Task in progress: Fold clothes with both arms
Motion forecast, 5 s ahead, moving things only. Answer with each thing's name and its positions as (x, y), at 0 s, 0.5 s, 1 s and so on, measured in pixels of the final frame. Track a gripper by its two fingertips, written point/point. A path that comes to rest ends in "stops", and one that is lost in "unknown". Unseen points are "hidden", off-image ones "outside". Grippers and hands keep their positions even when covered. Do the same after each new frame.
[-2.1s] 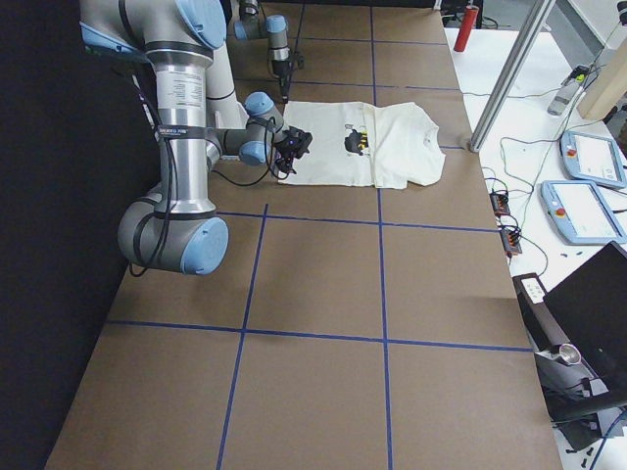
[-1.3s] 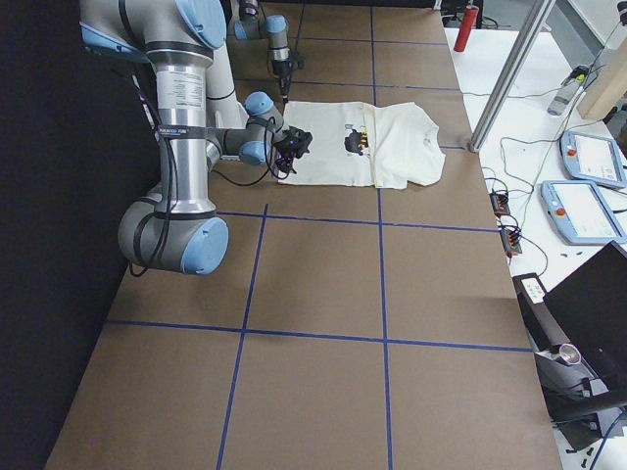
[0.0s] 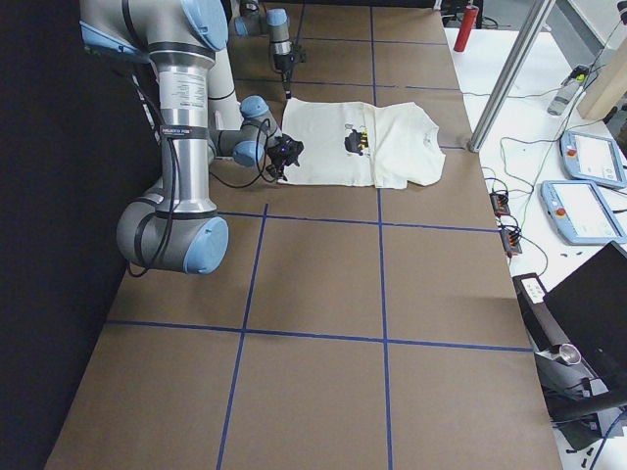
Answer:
cream T-shirt with black print: (360, 144) (360, 144) (360, 144) (360, 144) (360, 144) (356, 140) (352, 136) (349, 133) (353, 135) (358, 137) (361, 138)
robot's left gripper: (290, 99)/(290, 99) (292, 98)/(292, 98) (292, 98)/(292, 98) (292, 97)/(292, 98) (292, 98)/(292, 98) (292, 98)/(292, 98) (290, 92)/(290, 92) (275, 58)/(275, 58) (289, 47)/(289, 47) (332, 55)/(332, 55) (365, 65)/(365, 65)
robot's right gripper: (298, 166)/(287, 180) (289, 174)/(278, 187) (286, 176)/(277, 186) (283, 177)/(276, 185) (282, 178)/(276, 184) (280, 182)/(280, 182) (287, 175)/(287, 175) (276, 138)/(276, 138) (294, 123)/(294, 123) (349, 130)/(348, 130) (389, 138)/(389, 138)

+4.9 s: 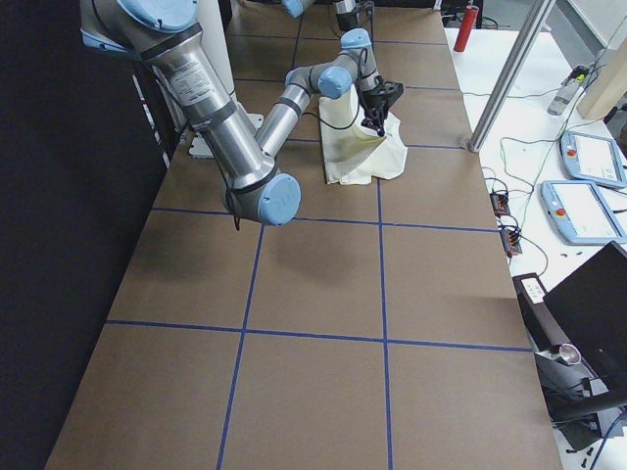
robot's left gripper: (357, 60)/(357, 60) (378, 81)/(378, 81) (386, 90)/(386, 90) (386, 90)/(386, 90) (377, 81)/(375, 88) (349, 78)/(344, 86) (333, 93)/(331, 98) (329, 97)/(327, 101) stops
robot's right gripper: (381, 135)/(381, 136) (400, 151)/(400, 151) (398, 163)/(398, 163) (396, 167)/(394, 170) (399, 159)/(391, 173) (398, 154)/(388, 171) stops

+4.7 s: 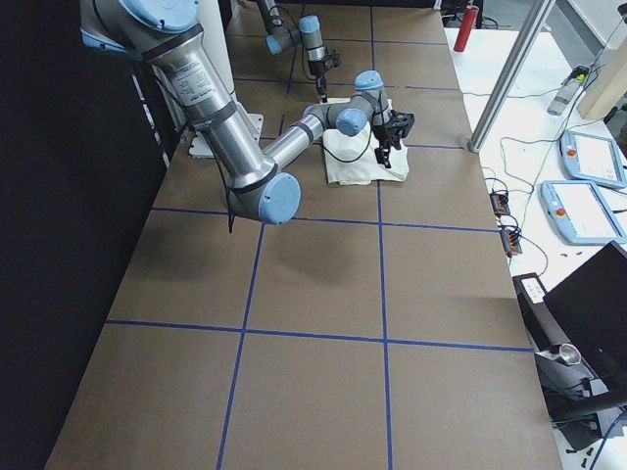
cream T-shirt with black print: (362, 141) (365, 135) (371, 128) (389, 121) (397, 118) (397, 118) (398, 118) (398, 118) (399, 118) (399, 118) (395, 122)
robot's left gripper: (326, 102)/(326, 103) (331, 97)/(331, 97) (375, 76)/(375, 77) (413, 80)/(413, 80) (431, 81)/(431, 83) (426, 69)/(424, 79) (422, 65)/(418, 76) stops
robot's right gripper: (398, 151)/(389, 168) (398, 150)/(389, 168) (399, 147)/(389, 164) (399, 145)/(389, 163) (398, 142)/(389, 160) (403, 133)/(393, 150) (402, 129)/(393, 143) (391, 136)/(384, 147) (387, 141)/(381, 151) (386, 141)/(382, 147) (385, 142)/(385, 142)

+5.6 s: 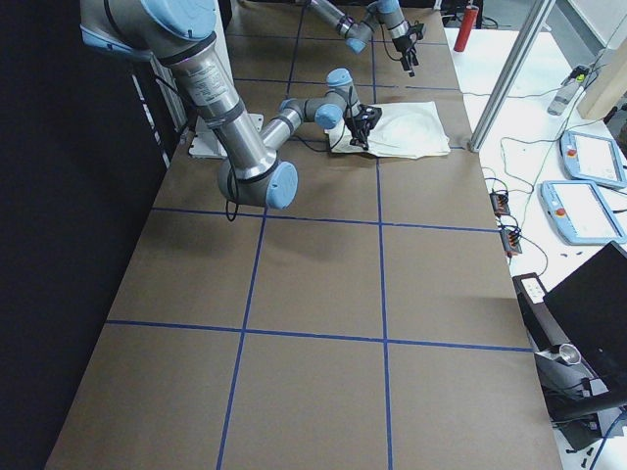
cream T-shirt with black print: (389, 130) (377, 142) stops
robot's left gripper: (417, 67)/(413, 77) (416, 67)/(412, 78) (416, 68)/(412, 78) (416, 68)/(412, 78) (416, 68)/(411, 78) (416, 68)/(411, 78) (416, 68)/(411, 78) (415, 68)/(411, 78) (414, 70)/(410, 80) (414, 70)/(409, 80) (396, 78)/(392, 85)
robot's right gripper: (367, 149)/(367, 149) (348, 161)/(347, 162) (344, 146)/(340, 161) (343, 139)/(338, 153) (344, 144)/(340, 153) (344, 147)/(344, 147) (346, 145)/(346, 145) (353, 147)/(353, 147) (355, 161)/(355, 161) (351, 161)/(349, 166) (353, 144)/(346, 162)

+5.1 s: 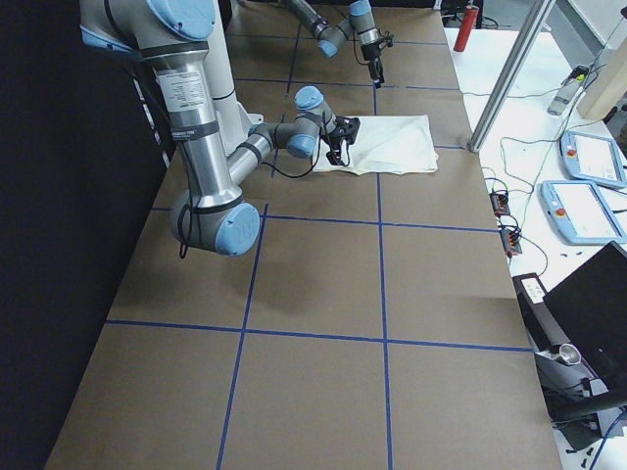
robot's left gripper: (384, 83)/(381, 88) (340, 102)/(340, 103) (324, 113)/(325, 114) (319, 116)/(320, 117) (317, 117)/(318, 119) stops

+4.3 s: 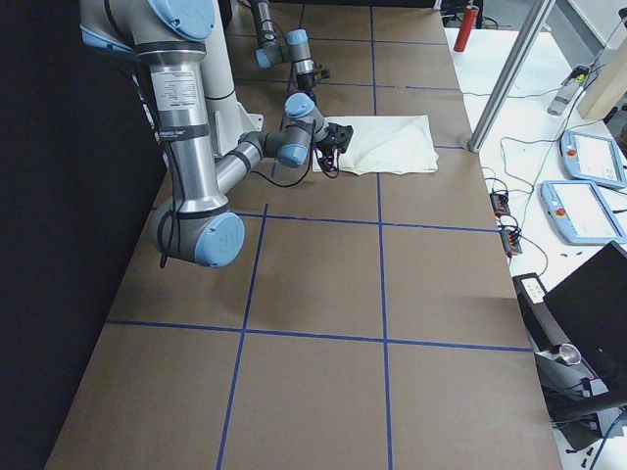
robot's right gripper: (345, 148)/(336, 170) (345, 148)/(336, 170) (345, 148)/(336, 170) (344, 142)/(330, 161) (328, 147)/(313, 160) (323, 146)/(308, 159) (325, 148)/(309, 160) (326, 149)/(310, 161) (328, 149)/(313, 161) (330, 148)/(317, 157) (328, 151)/(320, 157)

